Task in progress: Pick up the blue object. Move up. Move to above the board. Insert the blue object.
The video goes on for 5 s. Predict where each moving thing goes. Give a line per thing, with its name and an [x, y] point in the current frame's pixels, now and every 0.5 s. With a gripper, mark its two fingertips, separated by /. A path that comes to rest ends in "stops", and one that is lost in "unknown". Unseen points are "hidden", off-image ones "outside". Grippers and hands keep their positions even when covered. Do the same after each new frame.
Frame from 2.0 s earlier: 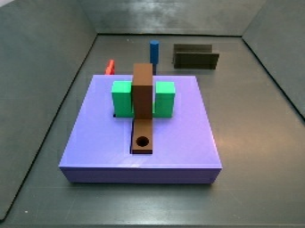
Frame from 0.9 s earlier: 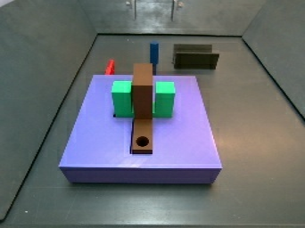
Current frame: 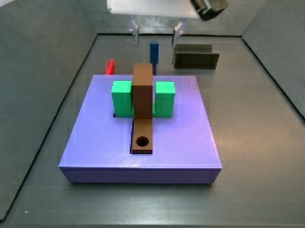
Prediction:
blue hex-headed peg: [154, 59] [154, 59] [154, 59] [154, 59] [151, 58] [150, 59] [149, 57] [150, 45] hidden hidden hidden
gripper: [173, 45]/[138, 43] [169, 52]/[135, 51] [167, 56]/[134, 55] [166, 59]/[134, 58] [158, 57]/[143, 57] [157, 58]/[142, 58] [157, 56]/[142, 56] [158, 41]/[142, 41] outside outside outside

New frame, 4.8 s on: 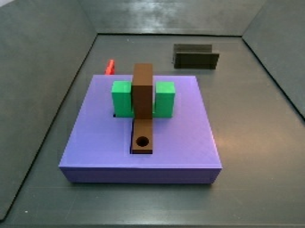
blue hex-headed peg: hidden hidden [141, 18] [137, 51] [136, 88] [139, 107] [144, 113] [145, 112] [142, 117] [144, 121] [146, 126]
gripper: outside outside outside [153, 54]/[118, 52] [151, 95]/[120, 93] [155, 111]/[125, 110] [158, 116]/[129, 115] [159, 114]/[130, 113] [156, 120]/[128, 119] [155, 129]/[128, 128] [159, 132]/[132, 131]

